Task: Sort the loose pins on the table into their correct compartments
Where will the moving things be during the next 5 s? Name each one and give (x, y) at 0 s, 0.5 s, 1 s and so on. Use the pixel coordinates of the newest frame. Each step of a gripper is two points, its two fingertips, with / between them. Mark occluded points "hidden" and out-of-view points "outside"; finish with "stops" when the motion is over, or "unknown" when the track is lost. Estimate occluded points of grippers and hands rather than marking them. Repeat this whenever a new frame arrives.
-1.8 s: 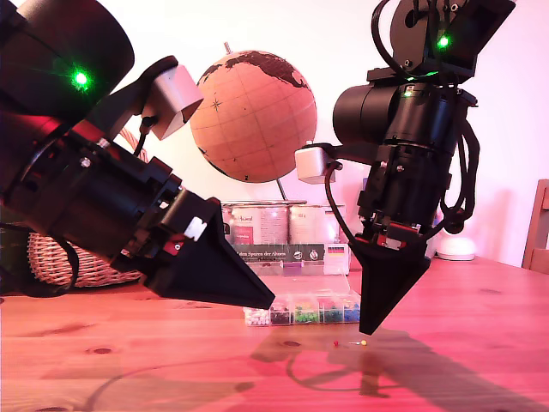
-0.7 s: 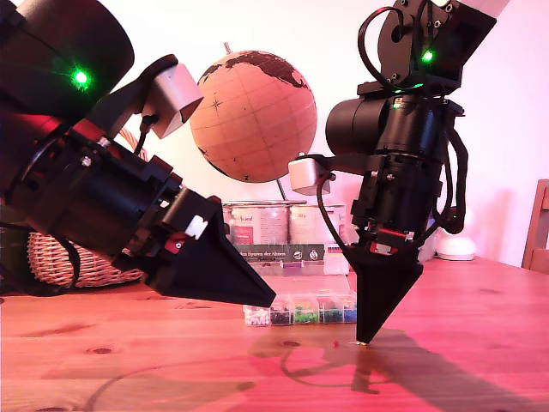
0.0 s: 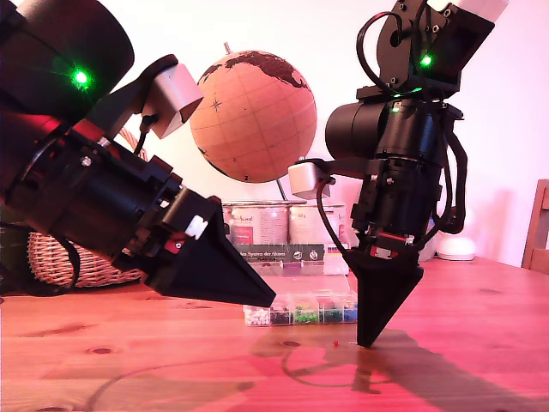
robot's right gripper: (365, 350)/(366, 345) (365, 349)/(365, 346) (359, 350)/(359, 350) (362, 350)/(362, 349) (349, 322)/(349, 322) (337, 273)/(337, 272) (337, 268)/(338, 268) (347, 285)/(348, 284) (347, 282)/(347, 282) (345, 283)/(347, 282) (353, 289)/(354, 288)

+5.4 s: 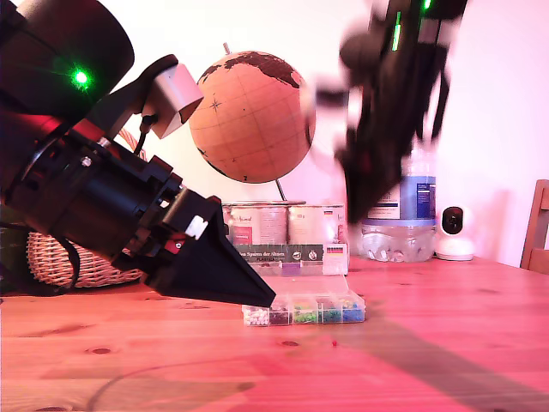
robot's right gripper: (354, 238)/(354, 238) (319, 209)/(319, 208) (325, 252)/(325, 252) (326, 297)/(327, 297) (329, 299)/(335, 298) (333, 302)/(343, 300) (336, 311)/(349, 309) (335, 325)/(347, 322) (331, 342)/(343, 338) (327, 340)/(339, 336) (326, 348)/(338, 344)

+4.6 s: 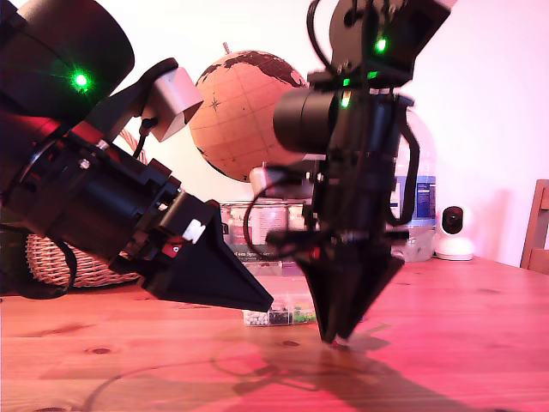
robot's right gripper: (328, 343)/(340, 339) (326, 348)/(338, 344) (330, 347)/(336, 346) (332, 346)/(333, 346) (329, 339)/(330, 339) (317, 307)/(318, 307) (301, 260)/(302, 259) (321, 251)/(322, 250) (320, 291)/(321, 291) (319, 287)/(320, 287) (318, 287)/(322, 286)

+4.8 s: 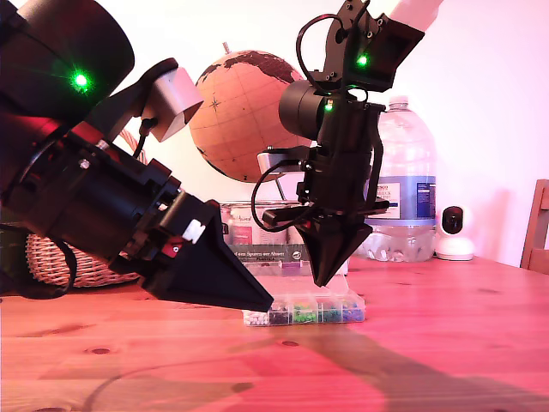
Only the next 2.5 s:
robot's left gripper: (270, 307)/(270, 307) (270, 307)/(270, 307) (272, 302)/(272, 302) (267, 307)/(267, 307) (246, 244)/(246, 244) (202, 163)/(202, 163)
robot's right gripper: (320, 288)/(321, 287) (318, 287)/(322, 286) (317, 263)/(318, 263) (315, 127)/(316, 127) (351, 109)/(352, 109) (392, 131)/(392, 131)

